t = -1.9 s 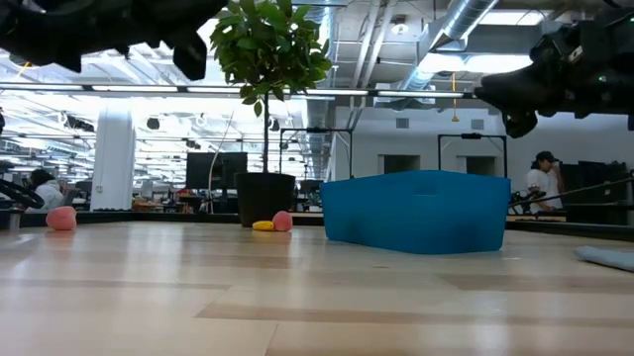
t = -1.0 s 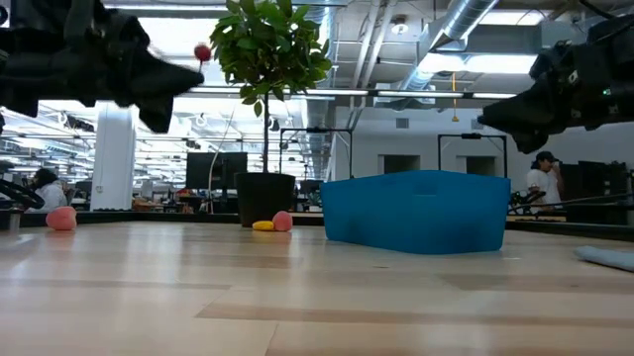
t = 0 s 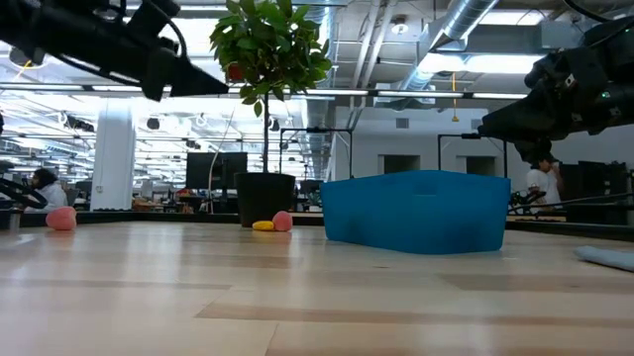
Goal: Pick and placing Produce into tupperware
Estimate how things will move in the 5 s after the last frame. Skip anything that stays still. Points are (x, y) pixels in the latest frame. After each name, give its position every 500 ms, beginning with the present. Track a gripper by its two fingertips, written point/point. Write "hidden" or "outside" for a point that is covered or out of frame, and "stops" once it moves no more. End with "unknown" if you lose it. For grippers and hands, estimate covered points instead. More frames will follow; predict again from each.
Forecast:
red cherry with stem: (235, 72) (261, 61) (286, 50) (325, 73) (365, 96) hidden hidden hidden hidden hidden hidden
robot's left gripper: (228, 91)/(228, 91) (256, 88)/(256, 88) (278, 66)/(278, 66) (305, 98)/(305, 98) (351, 113)/(351, 113) (365, 166)/(365, 166) (368, 159)/(374, 148) (341, 49)/(341, 35) (223, 62)/(224, 56) (169, 39)/(166, 26) (95, 120)/(101, 115)

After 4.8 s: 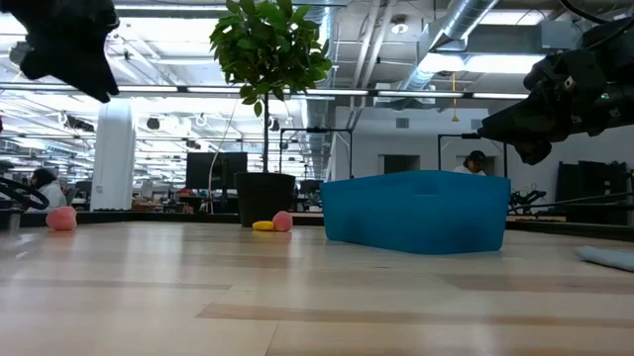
pink toy peach: (61, 219) (61, 219) (61, 219) (61, 219) (61, 219) (67, 219) (73, 220) (84, 221) (123, 201) (212, 118) hidden
robot's left gripper: (109, 102)/(116, 96) (74, 140)/(82, 138) (64, 163)/(76, 163) (78, 192)/(87, 195) (59, 204)/(66, 210) (61, 206)/(67, 213) (67, 212)/(74, 216) (79, 217)/(86, 219) (119, 206)/(123, 205) (222, 92)/(226, 83) outside

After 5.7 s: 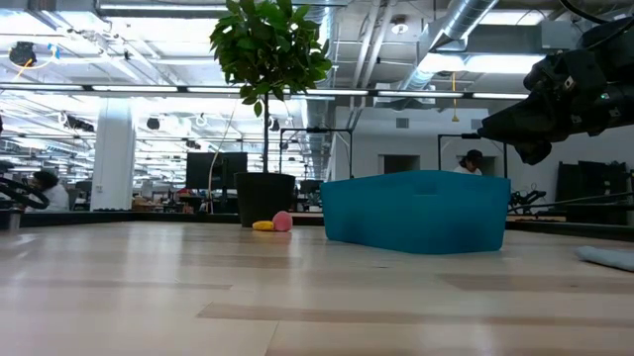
pink toy peach: hidden (271, 8) (280, 36) (295, 18) (330, 26) (345, 99) (361, 173) hidden hidden hidden hidden
robot's left gripper: outside (266, 0)/(262, 4) (275, 35)/(275, 45) (290, 14)/(295, 11) (324, 14)/(326, 1) (349, 95)/(353, 86) (354, 169)/(359, 164) (359, 170)/(369, 157) (304, 128)/(301, 128) (261, 148)/(254, 151) (247, 184)/(235, 185)

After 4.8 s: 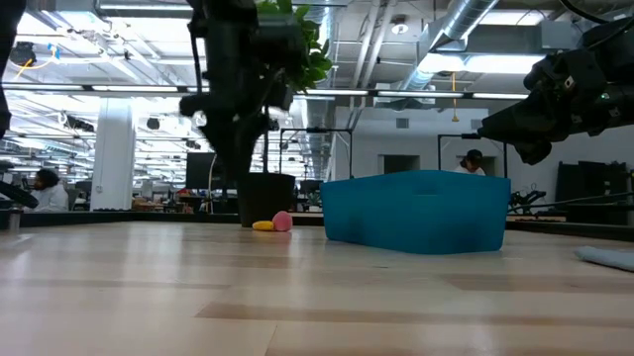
yellow toy banana: (263, 225) (263, 225) (263, 225) (263, 225) (263, 225) (263, 225) (263, 225) (263, 225) (260, 225) (254, 225) (249, 225)
round pink toy fruit: (282, 222) (282, 222) (282, 222) (282, 222) (282, 222) (282, 222) (282, 222) (282, 222) (289, 222) (300, 222) (311, 222)
robot's left gripper: (246, 175)/(235, 176) (245, 191)/(234, 193) (260, 187)/(249, 191) (274, 181)/(269, 179) (269, 208)/(268, 204) (262, 203)/(255, 204) (266, 199)/(250, 204) (250, 209)/(232, 212) (263, 217)/(244, 220) (266, 226)/(249, 228) (255, 224)/(254, 224)

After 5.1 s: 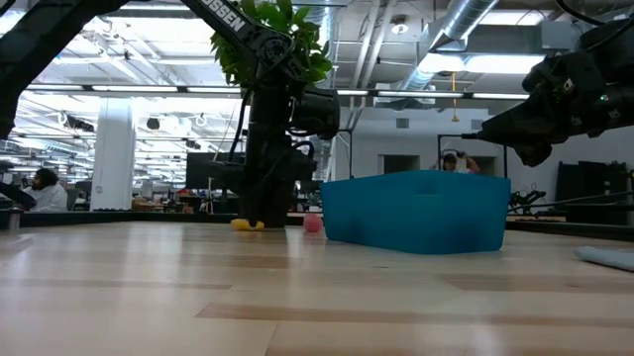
yellow toy banana: (248, 225) (267, 172) hidden hidden hidden hidden hidden (290, 49) (314, 82) (339, 118) (369, 161)
robot's left gripper: (254, 223)/(252, 224) (262, 183)/(261, 183) (308, 48)/(308, 48) outside outside outside outside (289, 31)/(289, 31) (292, 68)/(292, 68) (349, 101)/(349, 101) (379, 146)/(379, 145)

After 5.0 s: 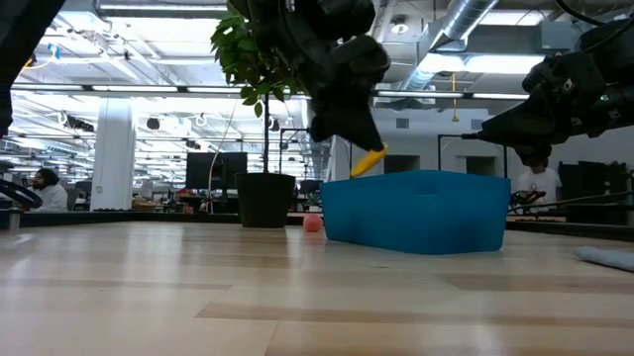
robot's left gripper: (379, 146)/(379, 145) (386, 154)/(393, 142) outside outside outside (174, 7)/outside (172, 24)/(152, 1) (171, 34)/(150, 13) (168, 27)/(146, 4) (165, 24)/(141, 0) (165, 23)/outside
robot's right gripper: (483, 128)/(479, 137) (483, 129)/(479, 138) (483, 132)/(478, 136) (478, 90)/(474, 103) (466, 46)/(461, 60) (376, 98)/(378, 108) (327, 152)/(332, 160) (313, 189)/(318, 198) (309, 198)/(316, 203) (307, 203)/(315, 206) (312, 212)/(322, 214)

